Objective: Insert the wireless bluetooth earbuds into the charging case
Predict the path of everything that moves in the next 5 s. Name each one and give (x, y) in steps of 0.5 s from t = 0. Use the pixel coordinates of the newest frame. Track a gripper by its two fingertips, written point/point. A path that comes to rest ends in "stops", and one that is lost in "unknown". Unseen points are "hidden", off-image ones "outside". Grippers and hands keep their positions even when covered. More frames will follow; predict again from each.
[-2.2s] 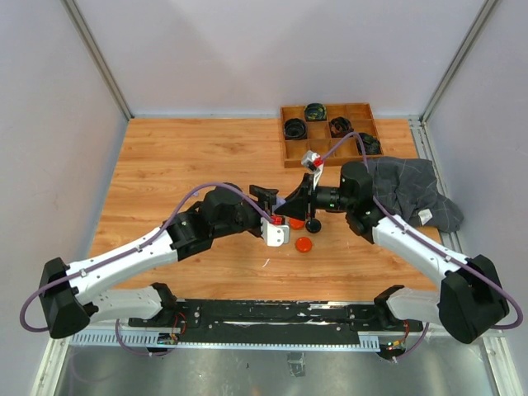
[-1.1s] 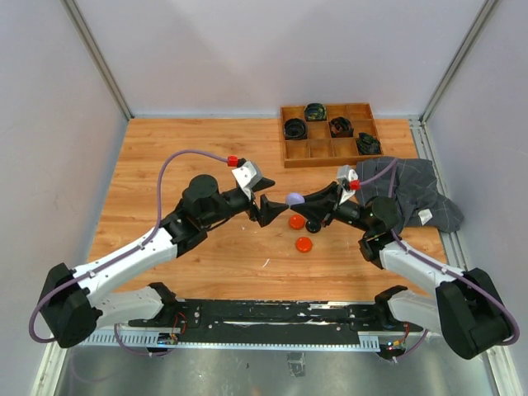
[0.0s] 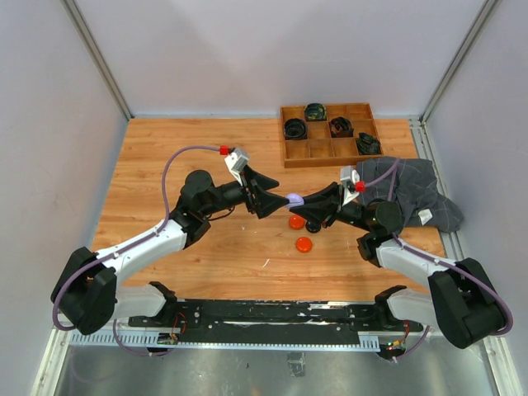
lavender charging case: (295, 200) (295, 200) (291, 207) (291, 208) (290, 209) (290, 210) (287, 207) (285, 206) (281, 210) stops
robot's left gripper: (278, 183)/(288, 198) (278, 183)/(288, 196) (273, 180)/(284, 189) (275, 187)/(284, 200) (278, 195)/(283, 212) (277, 194)/(284, 210) (274, 190)/(282, 204) (271, 190)/(281, 202) (268, 190)/(275, 203) (275, 202)/(277, 213) (278, 211)/(278, 213)
robot's right gripper: (291, 206)/(292, 201) (291, 207)/(292, 202) (289, 211)/(290, 206) (288, 213)/(289, 208) (286, 215)/(287, 210) (286, 216)/(286, 211) (284, 215)/(284, 210) (282, 214)/(282, 209) (278, 214)/(277, 210) (276, 217)/(275, 213) (275, 219)/(274, 214)

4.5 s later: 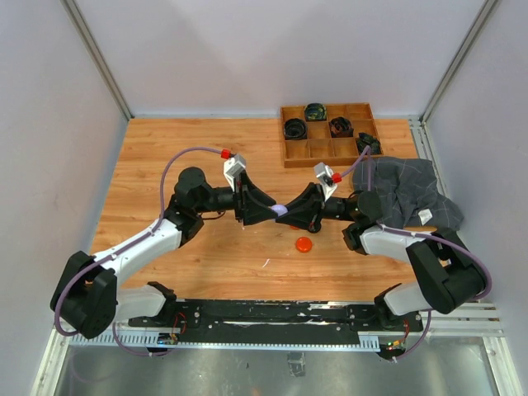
robot's left gripper: (276, 203)/(278, 214) (278, 211)/(278, 213) (276, 212)/(277, 216) (274, 212)/(275, 216) (274, 213)/(275, 217) (269, 204)/(273, 219) (264, 198)/(271, 213) (256, 187)/(267, 200) (236, 191)/(253, 196) (226, 193)/(243, 194) (220, 198)/(236, 199)
robot's right gripper: (276, 218)/(275, 213) (275, 220)/(274, 214) (275, 221)/(274, 214) (274, 223)/(273, 216) (274, 223)/(273, 218) (274, 224)/(273, 218) (273, 224)/(273, 218) (273, 225)/(272, 219) (275, 227)/(274, 221) (279, 228)/(280, 222) (280, 225)/(282, 219)

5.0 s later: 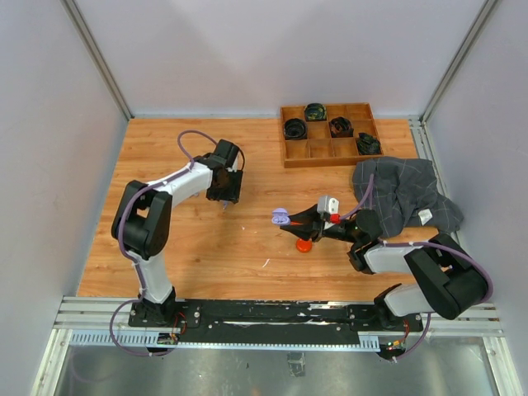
lavender charging case: (280, 217) (280, 217) (280, 217) (280, 217) (280, 214) (281, 210) (283, 207) stops
lavender earbud: (225, 204) (225, 204) (225, 205) (225, 211) hidden hidden (276, 201) (283, 201) (284, 202) (283, 203) hidden
robot's left gripper: (219, 199)/(234, 201) (220, 201)/(231, 202) (222, 202)/(228, 203) (222, 209)/(226, 210) (240, 199)/(243, 200) (261, 200)/(264, 203) (277, 201)/(279, 204) (282, 200)/(285, 203) (285, 201)/(287, 203) (283, 202)/(286, 205) (280, 202)/(285, 207)
robot's right gripper: (280, 225)/(282, 219) (280, 226)/(282, 219) (280, 226)/(282, 219) (281, 226)/(282, 220) (280, 224)/(281, 217) (281, 218)/(283, 212) stops

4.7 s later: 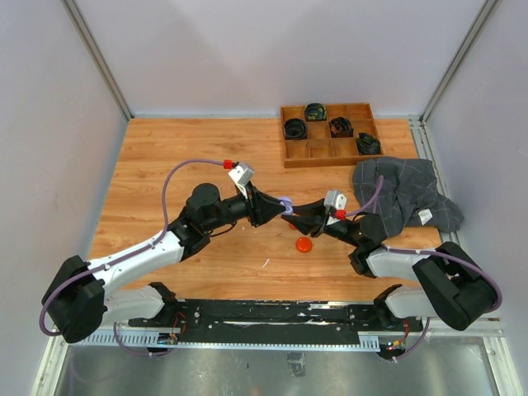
lavender charging case: (285, 205) (284, 207) (282, 208) (284, 210) (283, 212) (282, 211) (281, 212) (281, 215) stops
robot's left gripper: (281, 202)/(285, 206) (279, 203)/(284, 207) (279, 207)/(283, 209) (282, 208)/(285, 211) (277, 209)/(284, 214) (274, 207)/(282, 211) (275, 212)/(281, 214) (277, 213)/(282, 214) (277, 215)/(281, 218) (278, 216)/(282, 222) (282, 217)/(285, 227)
robot's right gripper: (282, 215)/(284, 209) (280, 217)/(283, 210) (280, 218)/(282, 211) (279, 220)/(281, 214) (280, 222)/(282, 216) (279, 219)/(282, 213) (280, 221)/(282, 215) (279, 224)/(282, 218) (280, 225)/(282, 219) stops

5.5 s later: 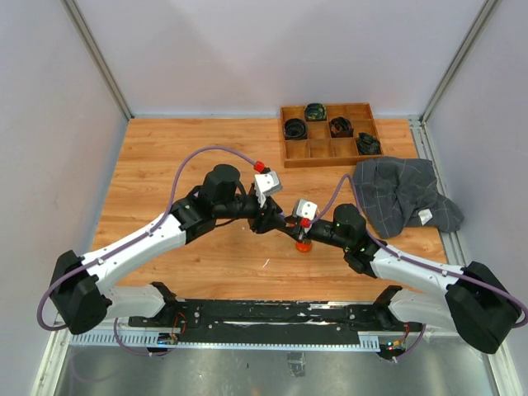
robot's left gripper: (282, 212)/(287, 224) (270, 213)/(279, 224) (269, 221)/(279, 231) (273, 227)/(282, 236) (279, 225)/(287, 234) (258, 201)/(270, 207) (198, 191)/(213, 189) (189, 186)/(203, 184) (193, 194)/(205, 192) (195, 200)/(206, 198) (195, 194)/(204, 193)

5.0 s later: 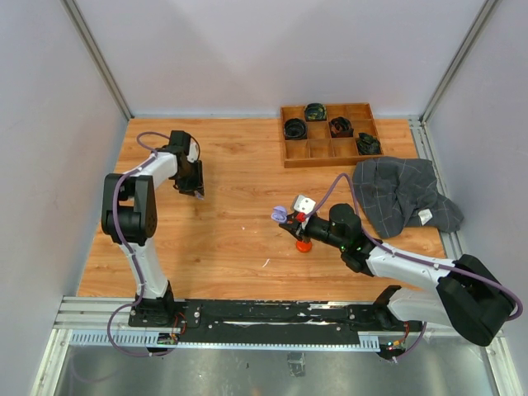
lavender charging case: (279, 215) (279, 215) (279, 214) (279, 214) (279, 214) (279, 214) (279, 214) (279, 213) (278, 211) (277, 207) (276, 204)
lavender earbud: (279, 216) (279, 216) (279, 216) (279, 215) (279, 215) (279, 215) (279, 215) (279, 214) (278, 213) (277, 209) (277, 205)
lavender earbud: (198, 195) (207, 199) (220, 209) (228, 226) (229, 226) (231, 227) (231, 227) (234, 216) hidden (261, 197) (268, 200)
robot's left gripper: (195, 194)/(204, 193) (198, 195)/(203, 194) (222, 208)/(226, 208) (223, 223)/(232, 224) (219, 225)/(232, 225) (227, 223)/(235, 224) (228, 225)/(232, 226) (235, 207)/(239, 207) (247, 186)/(251, 188) (261, 189)/(264, 193) (270, 196)/(272, 201)
robot's right gripper: (279, 224)/(282, 218) (279, 224)/(282, 218) (279, 224)/(282, 218) (279, 224)/(282, 218) (279, 224)/(282, 218) (279, 224)/(282, 218) (279, 224)/(282, 218) (279, 223)/(282, 217) (278, 222)/(281, 217) (274, 215)/(277, 209) (275, 214)/(278, 208)

